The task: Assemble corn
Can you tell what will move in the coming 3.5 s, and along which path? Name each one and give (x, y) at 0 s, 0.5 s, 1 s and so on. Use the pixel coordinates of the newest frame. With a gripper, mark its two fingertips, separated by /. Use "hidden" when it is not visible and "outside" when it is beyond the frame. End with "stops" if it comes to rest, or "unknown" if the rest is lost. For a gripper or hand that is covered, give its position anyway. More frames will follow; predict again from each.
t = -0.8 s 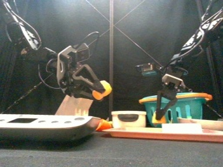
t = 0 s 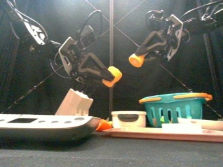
yellow toy corn middle piece: (112, 77) (114, 77) (116, 76) (117, 76) (117, 76) (117, 77) (117, 78) (116, 81)
yellow toy corn end piece: (137, 60) (132, 61) (127, 62) (124, 63) (124, 65) (124, 67) (123, 69) (122, 72)
left gripper: (114, 79)/(108, 83) (116, 79)/(110, 83) (118, 79)/(112, 83) (120, 79)/(113, 83) (120, 79)/(113, 83) (120, 79)/(113, 83) (119, 81)/(112, 84) (118, 84)/(112, 87)
right gripper: (136, 54)/(141, 61) (131, 55)/(136, 62) (126, 56)/(131, 64) (123, 57)/(128, 65) (123, 60)/(129, 67) (122, 62)/(129, 68) (122, 65)/(128, 71) (120, 68)/(126, 73)

